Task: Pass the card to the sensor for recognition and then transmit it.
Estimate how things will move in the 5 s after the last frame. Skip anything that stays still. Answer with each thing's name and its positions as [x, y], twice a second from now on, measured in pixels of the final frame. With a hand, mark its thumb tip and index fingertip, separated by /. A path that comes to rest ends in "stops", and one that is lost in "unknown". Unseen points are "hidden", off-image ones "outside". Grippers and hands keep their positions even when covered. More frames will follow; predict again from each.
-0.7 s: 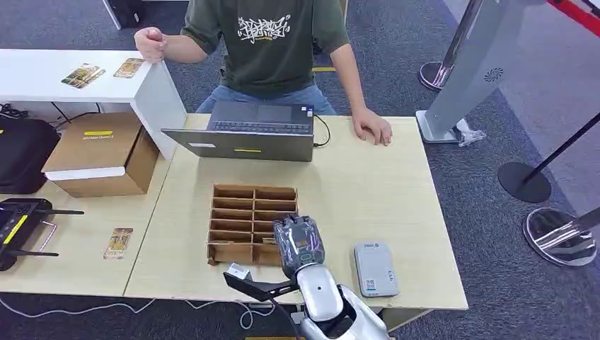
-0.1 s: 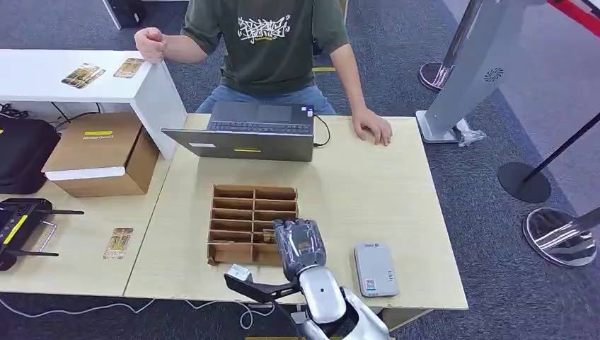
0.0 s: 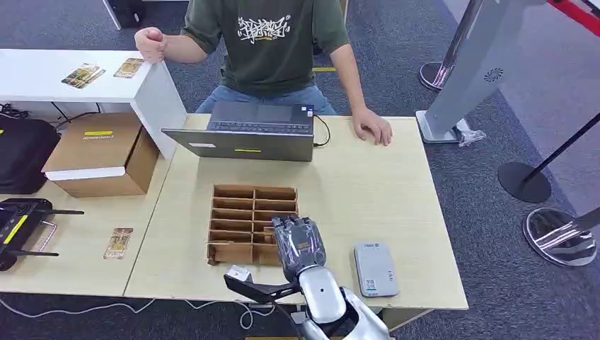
gold printed card: [276, 236] [276, 236] [276, 236] hidden hidden hidden hidden hidden hidden [356, 189] [405, 173]
gold printed card: [222, 245] [222, 245] [222, 245] [222, 245] [222, 245] [225, 241] [227, 237] stops
robot hand: [281, 243]/[276, 223] [280, 244]/[272, 216] [279, 244]/[268, 211] [276, 245]/[265, 213] [274, 246]/[262, 216] [273, 243]/[266, 222] [272, 240]/[268, 227] [276, 233]/[274, 222] [303, 211]/[304, 202] [354, 184]/[359, 178] [410, 171]/[417, 165]
human hand on the left: [160, 37]/[163, 44] [161, 37]/[164, 44] [161, 37]/[164, 44] [161, 37]/[164, 44] [161, 37]/[164, 44] [162, 37]/[165, 44] [162, 37]/[165, 44] [161, 37]/[163, 45] [183, 44]/[185, 53] [236, 59]/[237, 71] [268, 78]/[265, 90]

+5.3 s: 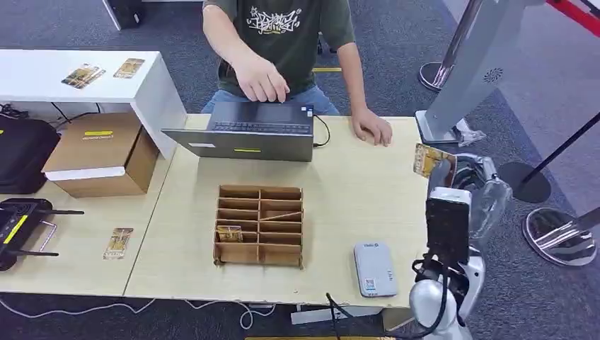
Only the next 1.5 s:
gold printed card: [434, 163] [386, 105] hidden [261, 58]
robot hand: [444, 162]/[453, 158] [384, 101]/[390, 94] [312, 80]/[313, 69] [297, 94]/[290, 61]
human hand on the left: [287, 89]/[282, 101] [327, 52]/[326, 82] [314, 69]/[311, 82] [270, 55]/[265, 65]

